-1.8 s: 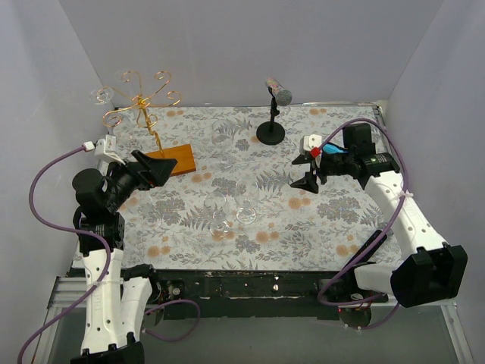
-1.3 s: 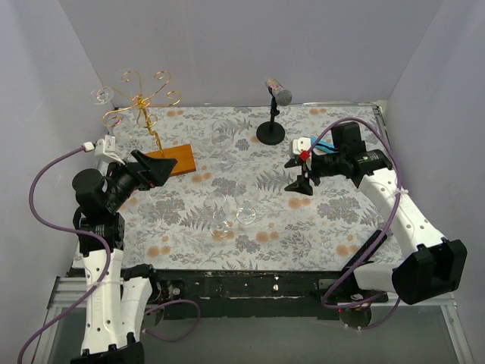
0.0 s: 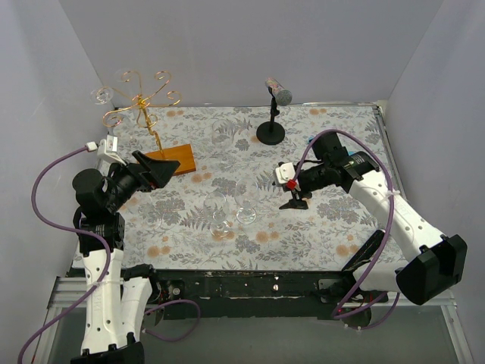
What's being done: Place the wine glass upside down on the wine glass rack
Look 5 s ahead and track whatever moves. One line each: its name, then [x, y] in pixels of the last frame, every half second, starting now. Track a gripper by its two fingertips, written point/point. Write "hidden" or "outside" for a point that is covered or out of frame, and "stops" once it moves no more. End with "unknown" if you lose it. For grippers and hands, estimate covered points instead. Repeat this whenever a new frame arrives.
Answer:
robot's left gripper: [161, 164]/[178, 161] [163, 166]/[179, 163] [167, 169]/[182, 165] [170, 171]/[184, 167] stops
robot's right gripper: [278, 208]/[272, 186] [276, 214]/[268, 192] [275, 215]/[267, 193] [275, 215]/[267, 193] [275, 216]/[266, 194] [275, 218]/[266, 196] stops

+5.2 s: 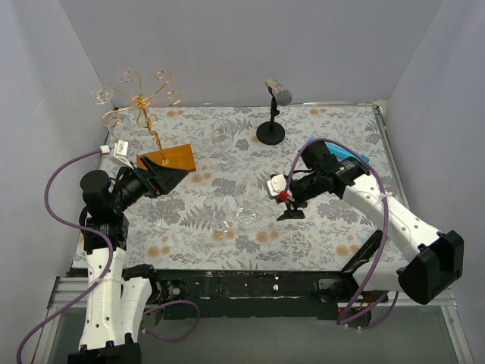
clear wine glass: [246, 199] [246, 199] [246, 199] [246, 199] [247, 198] [247, 198] [248, 198] [254, 195] [265, 188] [275, 185] [279, 182]
robot's left gripper: [173, 173]/[187, 170] [174, 174]/[187, 171] [173, 172]/[187, 168] [173, 173]/[187, 169] [174, 174]/[188, 169] [174, 174]/[188, 169] [174, 174]/[188, 169] [174, 173]/[188, 169] [191, 176]/[203, 174] [229, 185]/[246, 187] [234, 181]/[252, 182]
robot's right gripper: [276, 220]/[268, 198] [266, 200]/[265, 179] [249, 181]/[253, 164] [245, 183]/[248, 171] [247, 179]/[249, 174] [248, 180]/[249, 175] [248, 180]/[249, 179] [250, 180]/[250, 180] [269, 164]/[269, 164] [284, 164]/[284, 164] [290, 162]/[290, 162]

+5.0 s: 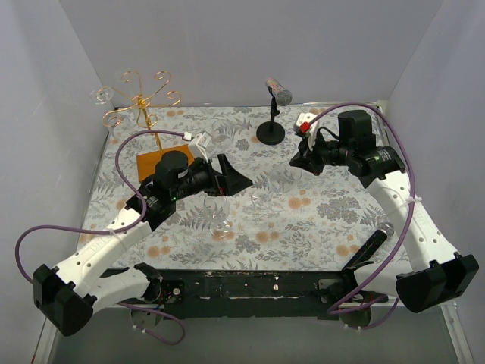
clear wine glass: [279, 182] [280, 180] [279, 178] [278, 174] [277, 170] [276, 162] [275, 156] [274, 158] [271, 162] [269, 167] [265, 162]
robot's left gripper: [234, 181]/[252, 182] [237, 178]/[255, 179] [240, 177]/[257, 177] [242, 178]/[259, 178] [244, 179]/[261, 178] [232, 178]/[250, 174] [232, 175]/[242, 170] [240, 179]/[245, 175] [242, 180]/[243, 179] [237, 175]/[238, 175] [227, 165]/[228, 165]
robot's right gripper: [290, 162]/[290, 162] [291, 161]/[291, 161] [291, 160]/[291, 160] [289, 156]/[289, 156] [288, 150]/[288, 150] [288, 140]/[288, 140] [287, 135]/[287, 135] [285, 136]/[285, 136] [283, 140]/[283, 140] [283, 152]/[284, 146] [298, 165]/[304, 140]

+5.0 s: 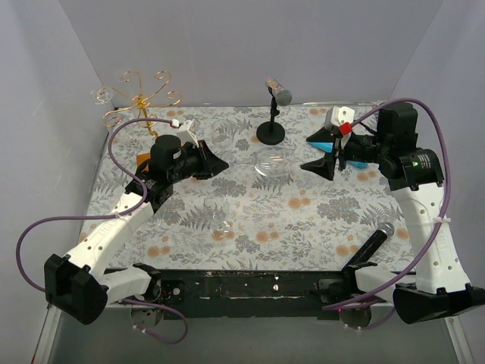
clear wine glass: [264, 162] [255, 159] [253, 155] [257, 154] [262, 155] [270, 160] [281, 165] [292, 172] [299, 176] [303, 178] [305, 178]
robot's left gripper: [226, 164]/[227, 164] [215, 157]/[217, 157] [209, 150]/[210, 150] [211, 142]/[213, 143] [222, 142]/[224, 143] [232, 141]/[233, 142] [247, 142]/[249, 144] [256, 144]/[258, 146] [262, 147]/[263, 149] [268, 150]/[269, 152] [274, 152]/[276, 153]
robot's right gripper: [299, 166]/[305, 140] [309, 177]/[315, 151] [317, 173]/[325, 147] [318, 164]/[326, 136] [312, 152]/[319, 129] [294, 154]/[298, 132] [285, 154]/[289, 135] [281, 159]/[287, 143] [281, 165]/[286, 149] [281, 165]/[285, 148] [280, 160]/[282, 152]

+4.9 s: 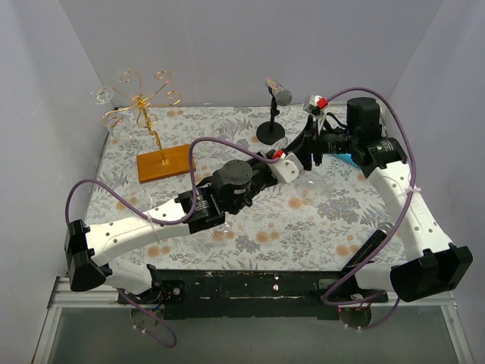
clear wine glass: [305, 177] [304, 179] [302, 180] [302, 172] [292, 161] [282, 160] [276, 161] [275, 164] [274, 170] [265, 169] [248, 159]
robot's left gripper: [274, 152]/[276, 153] [274, 151]/[275, 153] [270, 146]/[282, 160] [245, 140]/[272, 161] [257, 152]/[259, 148] [265, 157]/[264, 153] [267, 159]/[266, 157] [268, 160]/[268, 159] [269, 164]/[269, 163] [255, 165]/[255, 165] [239, 156]/[239, 155]
robot's right gripper: [280, 161]/[283, 151] [279, 160]/[280, 157] [278, 161]/[278, 161] [286, 162]/[286, 162] [285, 154]/[285, 154] [279, 155]/[279, 155] [274, 158]/[274, 158] [272, 160]/[272, 160] [273, 171]/[269, 154] [288, 171]/[286, 145] [306, 167]/[308, 140]

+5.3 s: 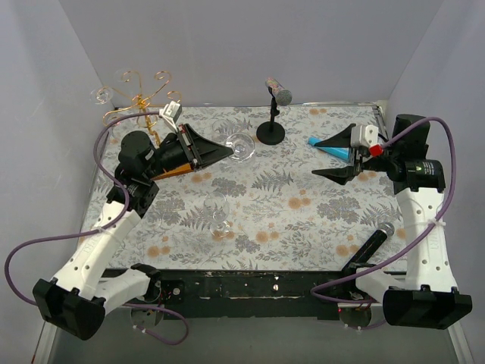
clear wine glass: [239, 153] [226, 136] [216, 109] [200, 85] [168, 68] [135, 56] [111, 81] [84, 121] [107, 135] [138, 137] [155, 135]
robot's left gripper: [232, 150]/[233, 149] [219, 137]/[219, 137] [212, 114]/[213, 114] [205, 84]/[206, 84] [189, 63]/[190, 63] [155, 64]/[157, 63] [137, 79]/[139, 79] [94, 120]/[96, 119] [135, 148]/[136, 147] [151, 145]/[152, 144] [176, 139]/[177, 138]
robot's right gripper: [311, 170]/[314, 145] [308, 185]/[310, 164] [305, 191]/[308, 171] stops

